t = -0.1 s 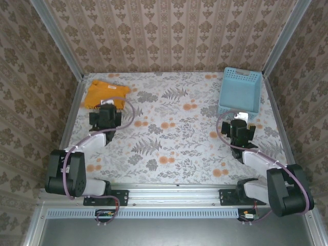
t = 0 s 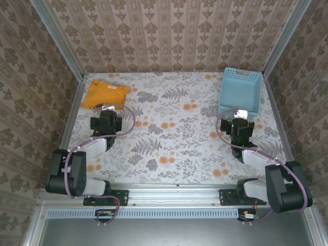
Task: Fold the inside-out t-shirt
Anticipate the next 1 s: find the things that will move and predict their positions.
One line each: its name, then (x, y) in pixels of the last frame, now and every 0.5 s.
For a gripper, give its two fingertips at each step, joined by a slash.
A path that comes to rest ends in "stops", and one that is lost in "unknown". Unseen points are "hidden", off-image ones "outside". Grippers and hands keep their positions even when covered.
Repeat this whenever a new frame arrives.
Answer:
robot's right gripper: (227, 119)/(246, 122) (221, 116)/(239, 116) (218, 114)/(236, 114)

